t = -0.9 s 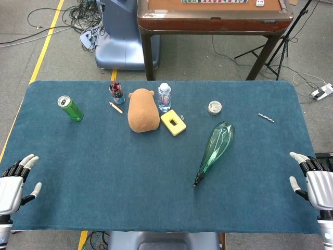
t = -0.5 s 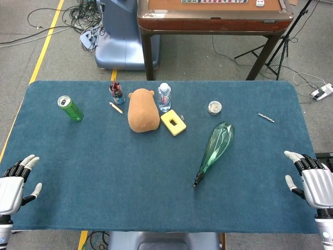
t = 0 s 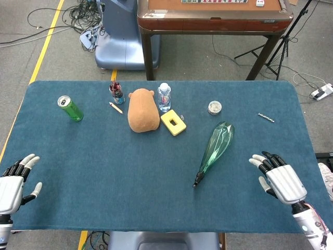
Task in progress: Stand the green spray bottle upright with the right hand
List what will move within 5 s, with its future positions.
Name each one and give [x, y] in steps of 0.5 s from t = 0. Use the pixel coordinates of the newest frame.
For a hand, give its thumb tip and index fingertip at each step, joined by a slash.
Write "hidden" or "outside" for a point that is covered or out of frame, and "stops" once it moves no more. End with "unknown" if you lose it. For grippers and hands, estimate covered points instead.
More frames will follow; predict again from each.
green spray bottle: [216, 148] [216, 148] [215, 148] [209, 147] [202, 145] [203, 145] [201, 145] [201, 145] [197, 142] [194, 141] [194, 146]
left robot hand: [41, 183]/[38, 157] [40, 184]/[39, 159] [40, 185]/[39, 160] [38, 185]/[37, 161] stops
right robot hand: [260, 177]/[250, 160] [239, 184]/[226, 172] [222, 188]/[209, 179] [207, 186]/[195, 179] [201, 173]/[191, 167] [197, 166]/[187, 159] [191, 162]/[182, 156] [188, 161]/[179, 155] [188, 159]/[180, 153] [193, 154]/[186, 139] [197, 149]/[194, 138]

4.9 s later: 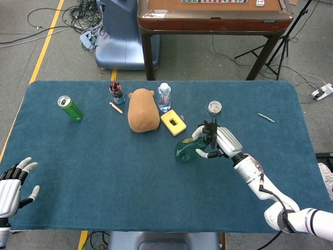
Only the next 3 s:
green spray bottle: [194, 145] [194, 147] [191, 149] [189, 150] stops
left robot hand: [38, 186]/[37, 164] [37, 186]/[36, 164] [36, 187]/[35, 164] [36, 187]/[35, 164] [38, 186]/[37, 163] [40, 184]/[40, 161] [43, 183]/[43, 160]
right robot hand: [197, 150]/[194, 139] [199, 146]/[195, 135] [193, 151]/[189, 140] [191, 156]/[185, 141] [197, 159]/[188, 132] [216, 147]/[209, 126] [260, 158]/[256, 139]

